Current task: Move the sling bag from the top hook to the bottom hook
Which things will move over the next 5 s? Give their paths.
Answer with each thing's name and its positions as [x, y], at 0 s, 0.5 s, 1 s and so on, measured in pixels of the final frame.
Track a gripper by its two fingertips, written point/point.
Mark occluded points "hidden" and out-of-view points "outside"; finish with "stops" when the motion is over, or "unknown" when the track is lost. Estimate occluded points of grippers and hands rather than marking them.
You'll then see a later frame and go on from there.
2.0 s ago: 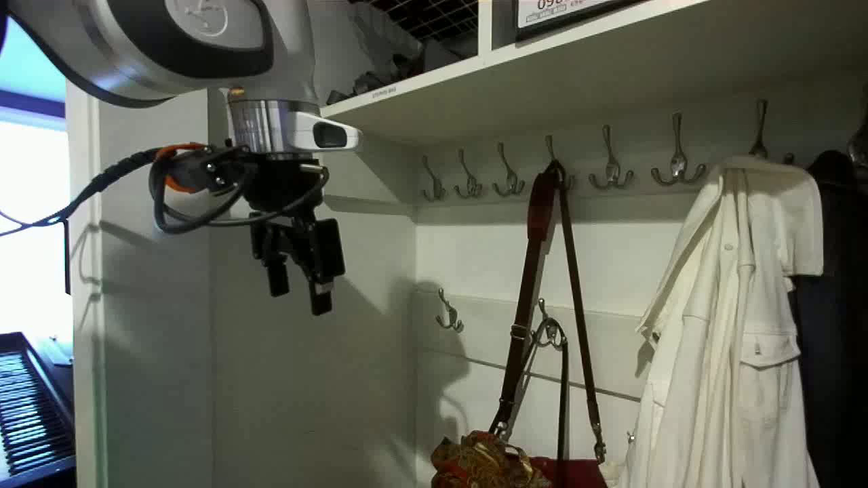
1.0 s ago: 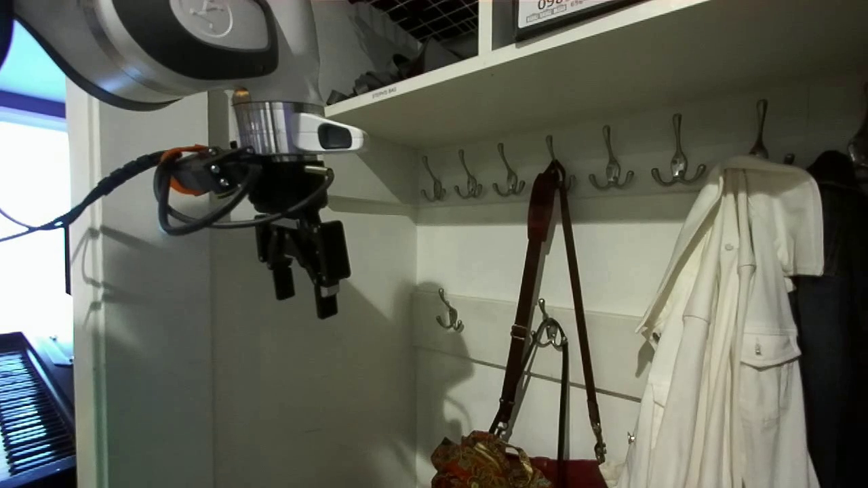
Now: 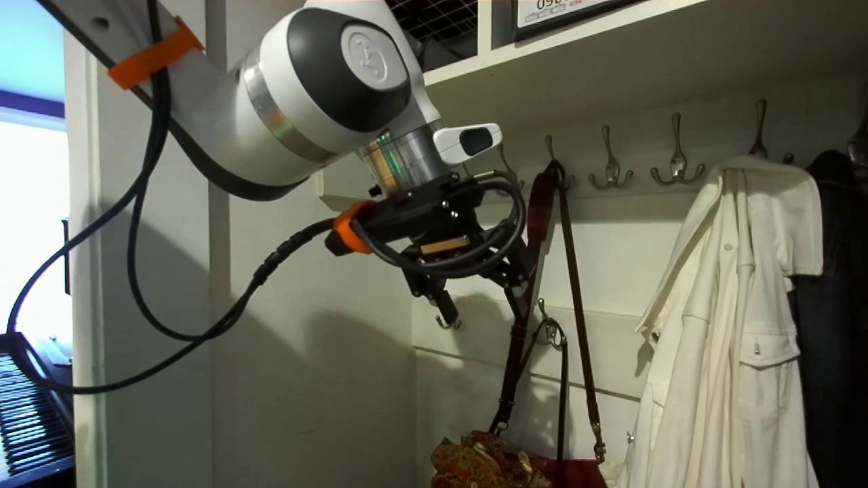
gripper: [520, 313]/[457, 319] [518, 312]/[455, 317] [543, 301]/[484, 303] [562, 292]/[509, 289] [563, 279]/[516, 277] [553, 269]/[510, 269] [550, 262]/[509, 264] [553, 256]/[512, 258] [550, 240]/[513, 242] [553, 233]/[536, 234] [538, 224]/[536, 224]

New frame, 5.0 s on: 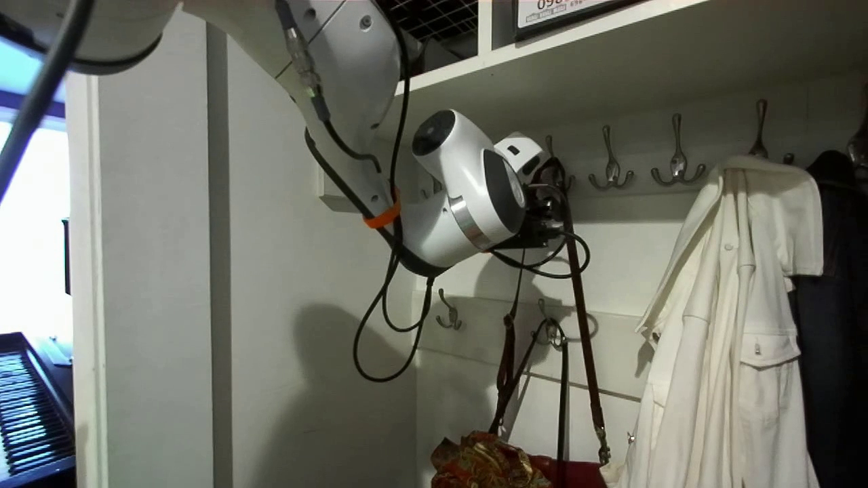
red sling bag with brown strap: [548, 346] [549, 343] [549, 341] [549, 339] [549, 337] [548, 336] [548, 334] [551, 329] [553, 326] [551, 331] [548, 337]
gripper: [538, 224]/[536, 224] [539, 196]/[539, 196] [536, 181]/[536, 181] [551, 159]/[551, 159] [549, 153]/[549, 153] [545, 150]/[545, 150] [545, 146]/[545, 146] [546, 131]/[546, 131] [554, 124]/[554, 124] [567, 125]/[567, 125] [569, 140]/[569, 140]

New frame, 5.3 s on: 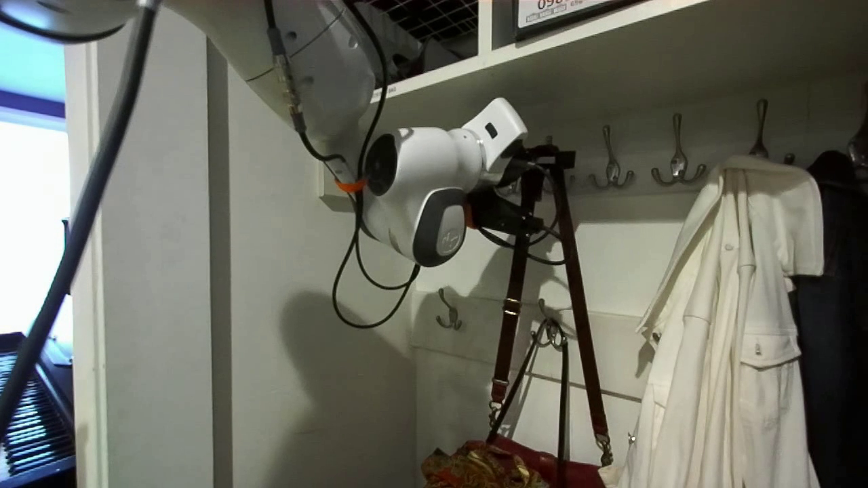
gripper: [555, 157]/[555, 157] [533, 174]/[533, 174] [534, 180]/[534, 180] [521, 186]/[521, 186] [522, 174]/[522, 174] [527, 165]/[527, 165] [526, 170]/[526, 170] [525, 173]/[525, 173] [528, 176]/[519, 177] [548, 177]/[520, 177] [532, 177]/[523, 177]

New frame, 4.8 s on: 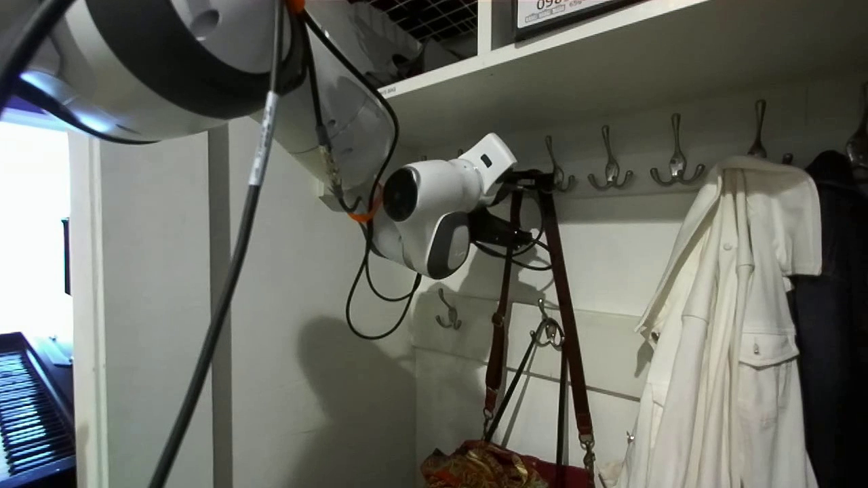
gripper: [538, 178]/[520, 177] [531, 178]/[531, 178] [528, 179]/[528, 179] [516, 179]/[515, 179] [517, 182]/[498, 183] stops

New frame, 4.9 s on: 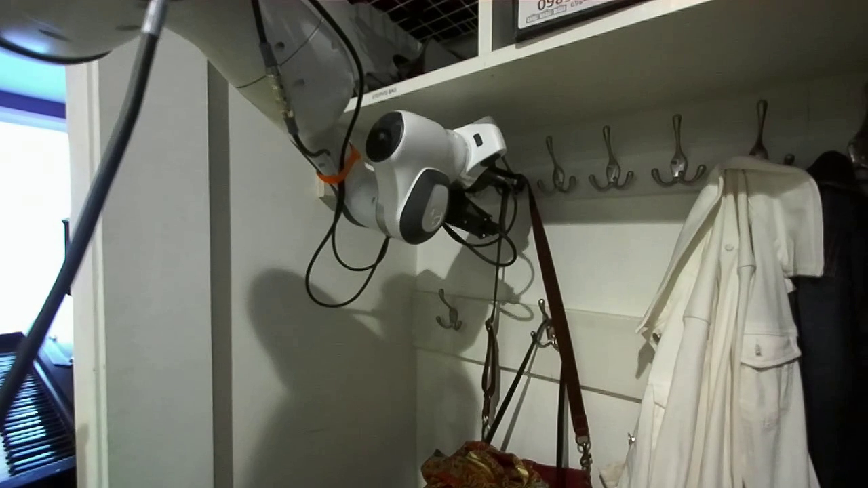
red sling bag with brown strap: [536, 352] [536, 352] [536, 353] [536, 356] [536, 361] [534, 367] [533, 374] [531, 382] [537, 388] [531, 402] [533, 421]
gripper: [519, 186]/[503, 181] [518, 186]/[502, 180] [516, 186]/[501, 178] [516, 189]/[501, 180] [527, 193]/[511, 184] [530, 213]/[515, 205] [534, 226]/[518, 220] [524, 236]/[508, 230] [541, 246]/[523, 240] [537, 273]/[520, 266] [546, 293]/[530, 286]

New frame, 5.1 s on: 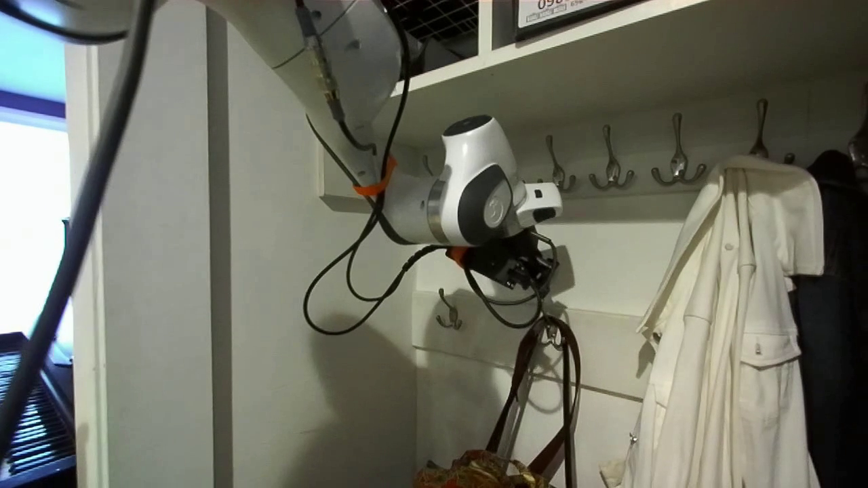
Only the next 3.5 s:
gripper: [544, 294]/[528, 286] [522, 287]/[507, 280] [528, 281]/[513, 277] [527, 289]/[512, 285] [512, 301]/[496, 298] [507, 314]/[488, 315] [513, 300]/[491, 303] [512, 273]/[490, 277]

